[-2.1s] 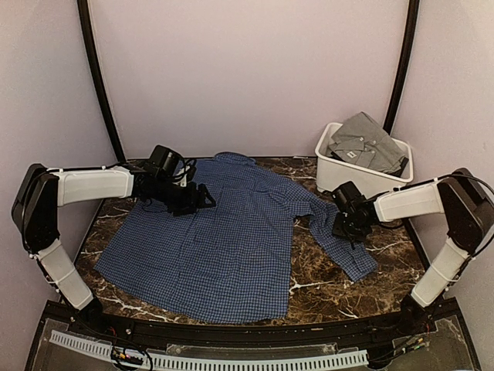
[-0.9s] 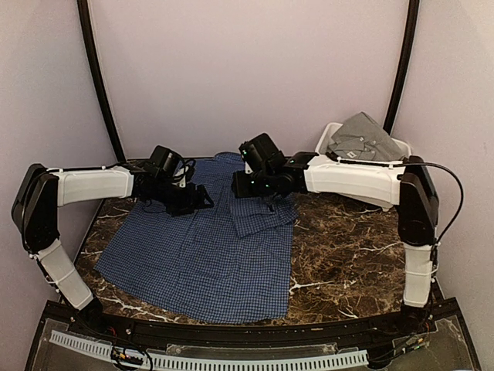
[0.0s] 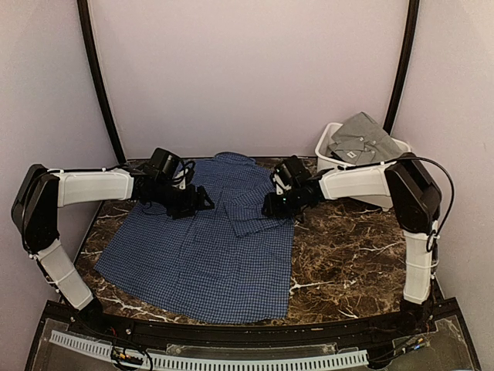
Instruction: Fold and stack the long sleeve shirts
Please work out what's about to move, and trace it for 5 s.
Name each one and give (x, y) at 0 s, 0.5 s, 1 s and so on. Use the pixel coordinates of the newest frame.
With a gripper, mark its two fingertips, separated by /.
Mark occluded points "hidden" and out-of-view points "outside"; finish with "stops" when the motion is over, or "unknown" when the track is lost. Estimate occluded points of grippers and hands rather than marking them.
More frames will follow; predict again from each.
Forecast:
robot's left gripper: (196, 214)/(214, 207) (196, 214)/(214, 207) (200, 213)/(216, 205) (203, 215)/(217, 207) (206, 215)/(219, 207) (209, 212)/(220, 205) (208, 218)/(220, 211) (214, 214)/(222, 210) (213, 196)/(214, 196) (199, 157)/(200, 157) (204, 159)/(205, 159)
robot's right gripper: (263, 212)/(275, 212) (261, 214)/(272, 214) (255, 211)/(255, 211) (216, 198)/(216, 198) (212, 207)/(212, 207) (212, 205)/(212, 205) (210, 202)/(210, 202) (210, 200)/(210, 200) (243, 189)/(256, 193) (277, 213)/(291, 214) (273, 237)/(284, 237)

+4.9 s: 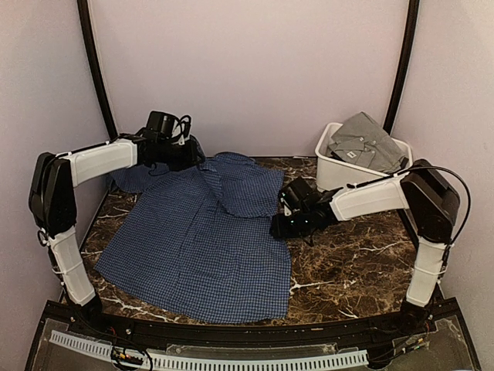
blue checked long sleeve shirt: (205, 238) (209, 234) (217, 231) stops
robot's left gripper: (203, 160)/(204, 160) (207, 155)/(208, 154) (213, 148)/(213, 148) (214, 144)/(215, 144) (215, 141)/(216, 141) (217, 134)/(218, 134) (219, 130)/(220, 130) (219, 131)/(220, 131) (221, 121)/(222, 121) (222, 116)/(223, 116) (222, 116)/(223, 116)
robot's right gripper: (271, 232)/(285, 231) (292, 228)/(292, 228) (299, 227)/(311, 226) (311, 275)/(323, 275) (316, 280)/(322, 280) (332, 278)/(332, 278) (314, 285)/(324, 285) (318, 285)/(318, 285) (336, 279)/(336, 279) (317, 279)/(327, 279) (316, 285)/(321, 286)

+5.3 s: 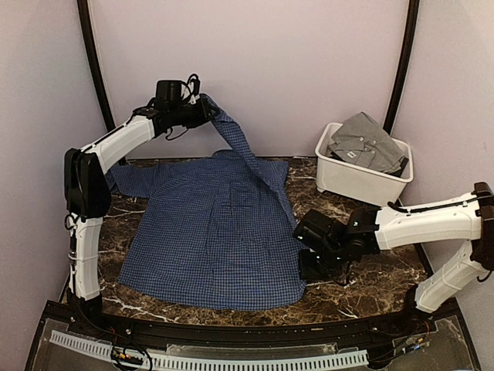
blue checked long sleeve shirt: (214, 227) (202, 226) (199, 227) (198, 229) stops
robot's left gripper: (218, 113)/(218, 113) (193, 107)/(193, 107) (187, 117)/(188, 117) (188, 119)/(189, 119) (192, 130)/(192, 129) (206, 147)/(207, 147) (231, 195)/(232, 195) (222, 230)/(234, 233) (222, 234)/(234, 238) (236, 249)/(248, 257) (241, 251)/(249, 257)
robot's right gripper: (304, 274)/(304, 274) (248, 277)/(248, 277) (226, 277)/(226, 277) (224, 281)/(224, 281) (216, 282)/(224, 279) (245, 201)/(262, 202) (266, 209)/(284, 210) (266, 212)/(284, 213) (262, 220)/(279, 219) (280, 224)/(297, 224) (289, 222)/(307, 222)

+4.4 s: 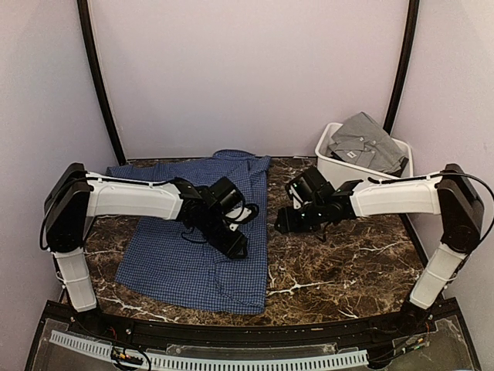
robot's left gripper: (233, 249)/(246, 257) (241, 250)/(251, 257) (244, 250)/(249, 254) (247, 252)/(251, 256) (246, 253)/(251, 257) (247, 256)/(248, 256) (247, 255)/(248, 256) (250, 270)/(250, 270) (255, 268)/(256, 268) (235, 220)/(246, 223) (224, 170)/(234, 170)
robot's right gripper: (276, 226)/(293, 225) (289, 221)/(307, 222) (289, 221)/(306, 222) (288, 221)/(305, 222) (288, 221)/(305, 222) (288, 221)/(305, 222) (288, 221)/(305, 222) (290, 226)/(307, 227) (290, 227)/(307, 228) (277, 215)/(294, 216) (271, 218)/(288, 219)

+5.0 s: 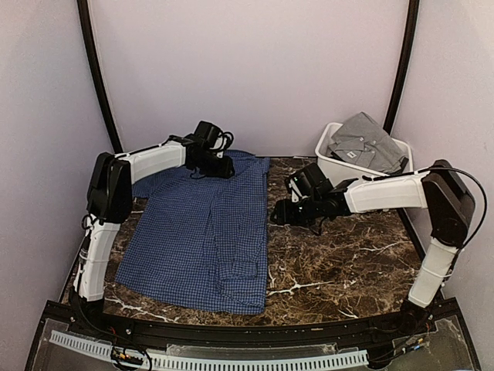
robot's left gripper: (225, 174)/(235, 174) (234, 179)/(237, 179) (233, 173)/(235, 174) (233, 176)/(240, 176) (236, 183)/(236, 183) (229, 179)/(229, 179) (226, 182)/(227, 182) (221, 180)/(231, 179) (216, 186)/(226, 185) (231, 228)/(241, 228) (255, 252)/(264, 255)
robot's right gripper: (271, 218)/(288, 219) (271, 220)/(287, 222) (271, 223)/(288, 224) (271, 224)/(288, 225) (271, 224)/(288, 225) (271, 225)/(287, 226) (270, 224)/(286, 225) (261, 228)/(272, 229) (268, 249)/(268, 249) (268, 235)/(281, 237) (275, 194)/(288, 197)

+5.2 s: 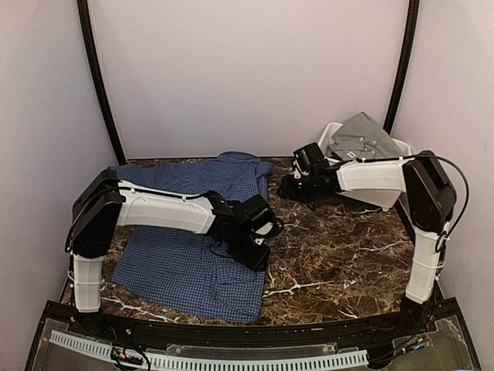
blue checked long sleeve shirt: (197, 234) (196, 235) (192, 236) (189, 240) stops
robot's left gripper: (255, 263)/(265, 268) (259, 267)/(262, 269) (249, 278)/(249, 278) (240, 289)/(240, 290) (237, 293)/(237, 293) (236, 292)/(236, 292) (236, 292)/(236, 292) (235, 291)/(237, 293) (235, 276)/(246, 284) (232, 240)/(243, 244) (228, 234)/(239, 236)
robot's right gripper: (277, 193)/(289, 196) (277, 197)/(290, 200) (269, 189)/(281, 191) (273, 192)/(285, 194) (271, 187)/(280, 190) (278, 185)/(278, 185) (280, 178)/(286, 180) (262, 185)/(264, 185) (261, 182)/(269, 183) (265, 176)/(277, 178) (265, 206)/(277, 208)

